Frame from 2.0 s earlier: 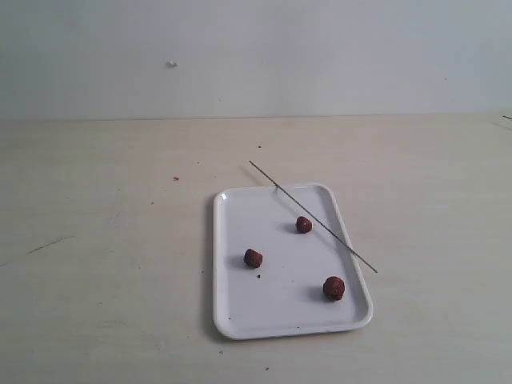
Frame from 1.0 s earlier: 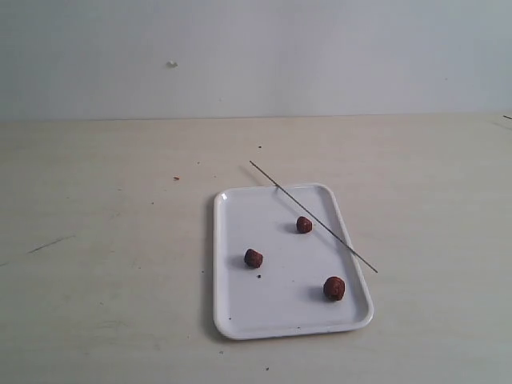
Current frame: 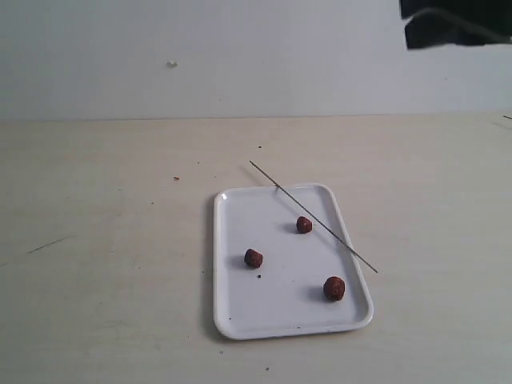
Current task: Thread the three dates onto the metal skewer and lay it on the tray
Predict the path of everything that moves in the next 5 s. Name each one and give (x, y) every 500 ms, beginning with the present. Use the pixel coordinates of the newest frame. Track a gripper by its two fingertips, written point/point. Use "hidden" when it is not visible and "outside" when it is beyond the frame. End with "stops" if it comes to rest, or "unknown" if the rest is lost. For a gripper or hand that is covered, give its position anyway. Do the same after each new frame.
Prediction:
thin metal skewer: (313, 217) (313, 217) (313, 217) (313, 217) (313, 217) (311, 219) (309, 222) (310, 202) (363, 183) (442, 229) (441, 229)
right gripper: (402, 16)/(408, 45) (353, 132)/(363, 150) (313, 226)/(327, 235) (309, 230)/(324, 239) (312, 238)/(329, 245) (317, 239)/(331, 246) (323, 241)/(334, 248) (329, 222)/(338, 230) (381, 210)/(390, 220) (460, 268)/(471, 284) (460, 269)/(471, 285)

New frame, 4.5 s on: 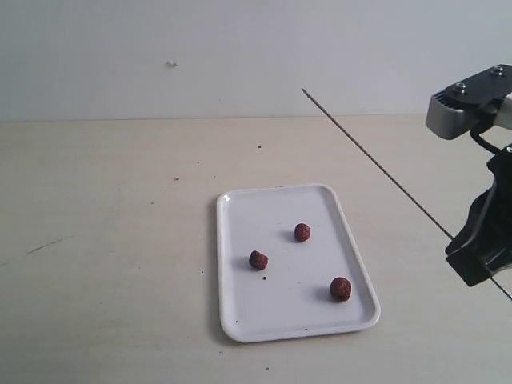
thin metal skewer: (442, 229) (441, 229) (441, 230) (441, 232) (442, 234) (454, 242) (485, 260) (501, 269) (502, 268) stops
left gripper: outside outside outside outside (53, 93)/(66, 93) (144, 170)/(164, 172) (224, 230)/(249, 238) (241, 242)/(269, 253) (244, 247)/(272, 260) (243, 250)/(272, 262) (242, 252)/(271, 264)
right gripper: (460, 268)/(471, 284) (460, 269)/(471, 285) (459, 270)/(471, 287) (460, 272)/(472, 289) (461, 274)/(473, 291) (473, 284)/(486, 300) (496, 307)/(505, 322) (506, 318)/(510, 334) stops

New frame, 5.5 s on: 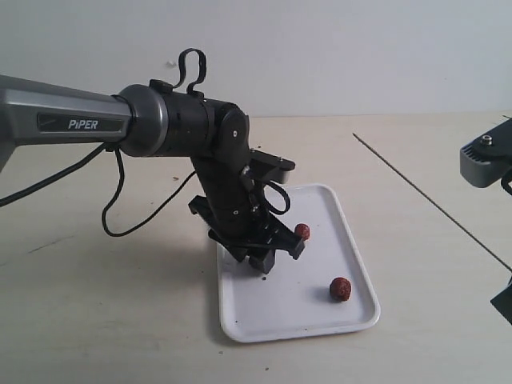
thin metal skewer: (502, 262) (502, 262) (502, 262) (502, 262) (497, 268) (470, 293) (443, 319) (416, 340) (391, 342) (364, 321) (357, 310)
left gripper: (239, 261)/(266, 272) (239, 261)/(266, 272) (240, 261)/(266, 272) (241, 264)/(262, 273) (243, 261)/(257, 268) (244, 236)/(251, 246) (244, 212)/(245, 224) (245, 192)/(241, 206) (250, 193)/(245, 207) stops
right gripper: (506, 314)/(510, 330) (506, 314)/(510, 330) (506, 314)/(510, 330) (506, 314)/(510, 330) (503, 318)/(509, 333) (485, 342)/(492, 351) (467, 365)/(476, 369) (444, 382)/(455, 382) (405, 370)/(416, 382) (379, 351)/(391, 371) (370, 339)/(383, 360)

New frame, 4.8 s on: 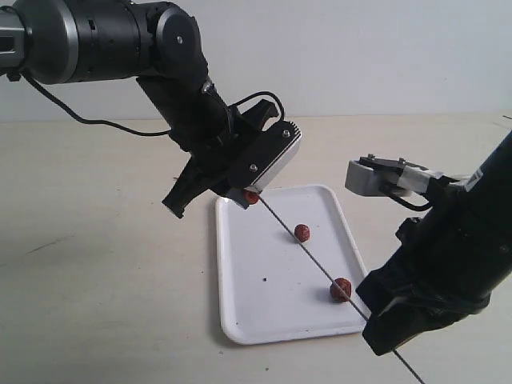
thin metal skewer: (356, 307) (358, 315) (363, 309) (364, 306) (357, 308) (342, 294) (321, 259) (306, 237) (299, 219) (291, 202) (288, 196)
dark red date: (251, 195) (251, 195) (251, 195) (251, 195) (251, 194) (251, 192) (253, 192) (256, 191) (257, 191) (258, 190) (263, 188)
left gripper: (250, 193)/(246, 207) (250, 193)/(246, 207) (250, 193)/(246, 207) (250, 192)/(246, 207) (250, 191)/(246, 205) (250, 190)/(246, 204) (253, 189)/(249, 204) (257, 188)/(252, 203) (258, 188)/(253, 203) (259, 187)/(254, 203) (270, 169)/(263, 203)
right gripper: (366, 334)/(378, 354) (378, 348)/(392, 369) (380, 340)/(393, 361) (379, 336)/(392, 356) (371, 339)/(385, 359) (352, 319)/(363, 337) (324, 275)/(332, 290) (308, 251)/(316, 265) (298, 227)/(305, 241) (288, 204)/(294, 218) (285, 199)/(292, 212)

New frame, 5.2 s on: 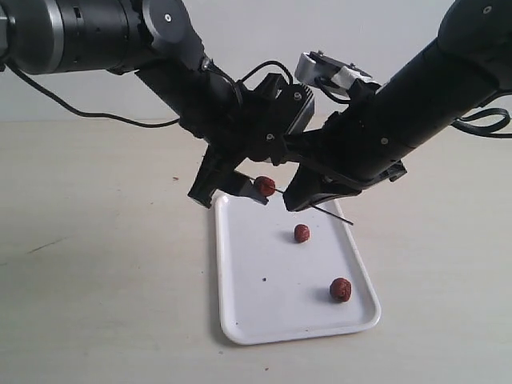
thin metal skewer: (287, 194) (327, 183) (367, 172) (498, 210) (510, 282) (510, 252) (510, 251) (510, 250) stops
dark red date: (265, 186) (305, 174) (346, 161) (468, 190) (510, 265) hidden hidden hidden hidden hidden hidden
left gripper: (274, 162)/(266, 202) (253, 124)/(253, 166) (232, 85)/(240, 130) (235, 140)/(242, 173) (301, 198)/(303, 229) (303, 254)/(343, 275) (317, 286)/(358, 304) (317, 284)/(356, 302) (317, 281)/(355, 300) (315, 287)/(353, 304) (314, 288)/(352, 306)
right gripper: (284, 198)/(290, 210) (328, 189)/(334, 203) (371, 181)/(378, 196) outside outside outside outside outside outside outside outside

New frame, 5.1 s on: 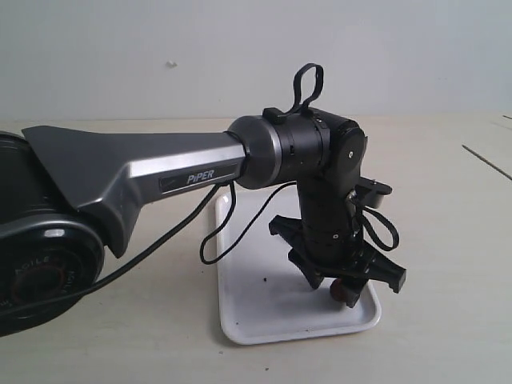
dark red date: (340, 290) (338, 289) (335, 288) (334, 287) hidden (328, 270) stops
left gripper: (314, 288)/(352, 306) (317, 289)/(349, 305) (319, 290)/(345, 304) (320, 290)/(343, 304) (319, 290)/(341, 305) (315, 261)/(329, 280) (315, 244)/(328, 259) (320, 248)/(330, 263) (324, 244)/(325, 266) (326, 236)/(319, 263) (334, 249)/(325, 279)

